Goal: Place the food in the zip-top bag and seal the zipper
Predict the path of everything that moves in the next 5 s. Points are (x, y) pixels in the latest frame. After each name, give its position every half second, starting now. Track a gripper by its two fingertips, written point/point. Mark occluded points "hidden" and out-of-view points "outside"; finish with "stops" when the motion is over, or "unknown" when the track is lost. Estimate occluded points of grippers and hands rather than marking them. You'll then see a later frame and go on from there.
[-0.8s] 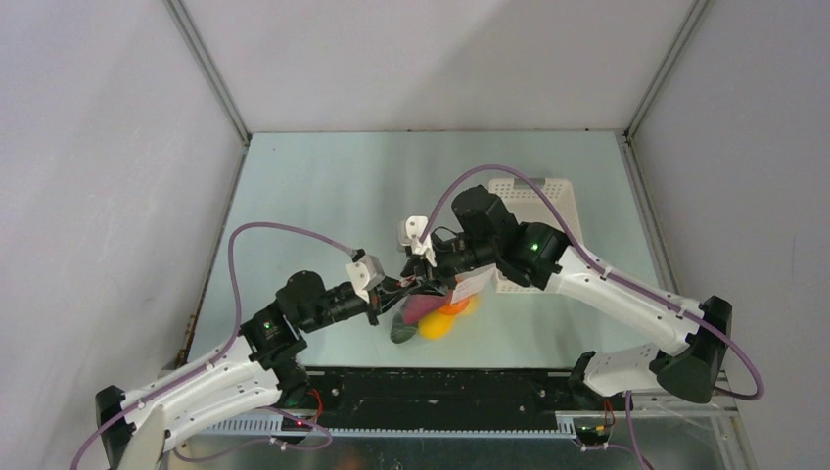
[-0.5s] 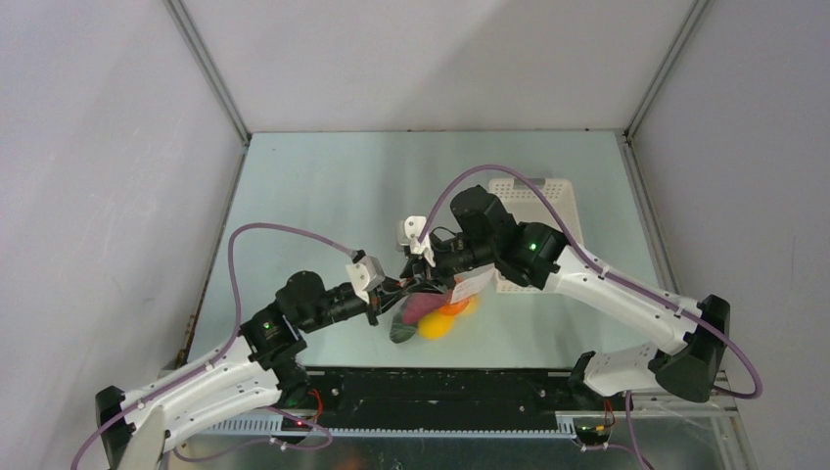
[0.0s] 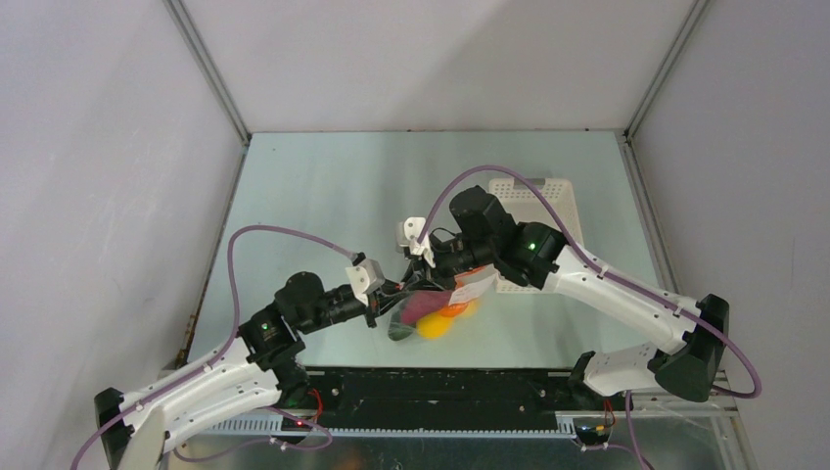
clear zip-top bag of toy food with orange zipper: (440, 300) (438, 300) (437, 299) (437, 297) (435, 296) (432, 293) (428, 290) (425, 285) (427, 283) (431, 280) (432, 272)
left gripper: (406, 291)/(403, 287) (405, 293)/(402, 289) (402, 292)/(400, 288) (400, 291)/(397, 286) (394, 282)/(392, 278) (392, 275)/(389, 271) (386, 266)/(383, 263) (382, 260)/(379, 257) (381, 257)/(377, 254) (383, 255)/(379, 253) (386, 244)/(382, 241)
right gripper: (409, 287)/(411, 282) (406, 289)/(409, 284) (404, 288)/(406, 283) (407, 286)/(410, 281) (422, 277)/(424, 272) (435, 273)/(437, 267) (451, 272)/(453, 267) (472, 270)/(474, 265) (489, 266)/(491, 261) (498, 263)/(500, 257) (502, 276)/(490, 251)

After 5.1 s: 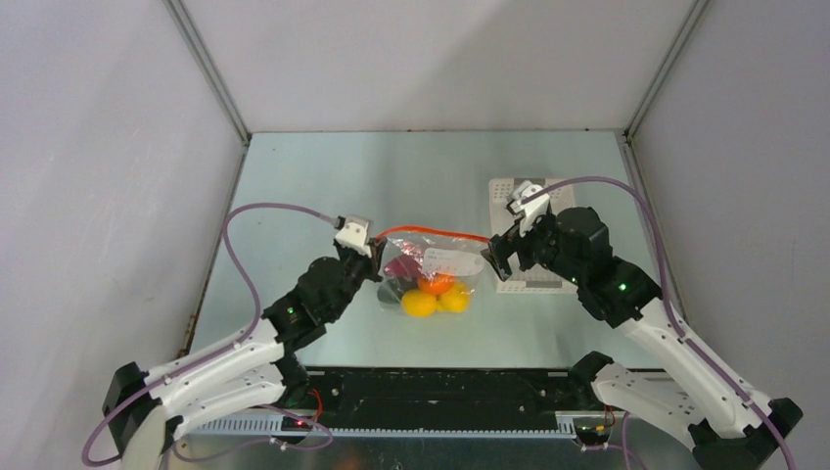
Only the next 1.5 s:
clear zip-top bag of toy food with orange zipper: (432, 270) (422, 225) (410, 210) (402, 209)
left gripper: (386, 241)/(383, 239) (391, 180)/(387, 178) (388, 165)/(381, 165) (357, 165)/(332, 145)
right gripper: (503, 279)/(488, 249) (513, 270)/(506, 240) (535, 267)/(535, 238) (550, 268)/(553, 239)

